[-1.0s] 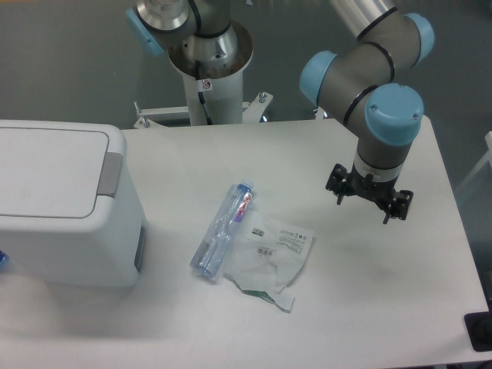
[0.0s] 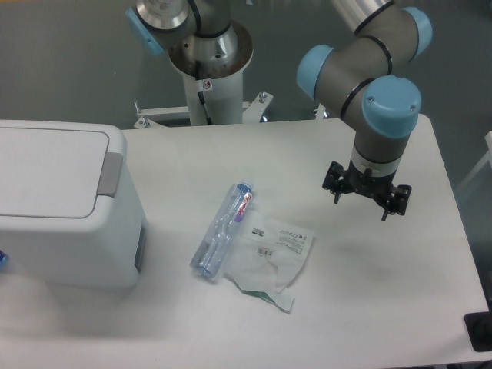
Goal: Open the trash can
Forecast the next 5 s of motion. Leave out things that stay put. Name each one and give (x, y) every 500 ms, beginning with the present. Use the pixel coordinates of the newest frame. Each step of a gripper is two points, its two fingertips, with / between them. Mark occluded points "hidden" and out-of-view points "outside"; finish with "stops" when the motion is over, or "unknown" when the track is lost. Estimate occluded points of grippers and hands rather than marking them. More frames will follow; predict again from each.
white trash can lid: (49, 172) (49, 172) (49, 172) (49, 172) (49, 172) (49, 172) (49, 172) (49, 172) (49, 172) (12, 116) hidden
gripper: (381, 217)/(337, 201) (366, 220)/(320, 208) (334, 222)/(287, 213) (268, 226)/(216, 215) (224, 224)/(171, 207) (201, 205)/(146, 190) (177, 192)/(122, 176) (169, 192)/(115, 177) stops

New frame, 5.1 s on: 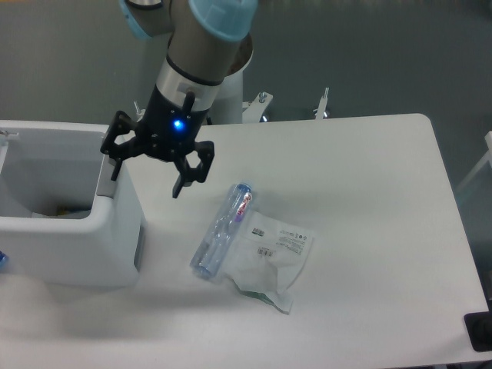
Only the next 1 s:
gripper: (169, 195)/(113, 179) (228, 204)/(171, 190) (326, 196)/(271, 188)

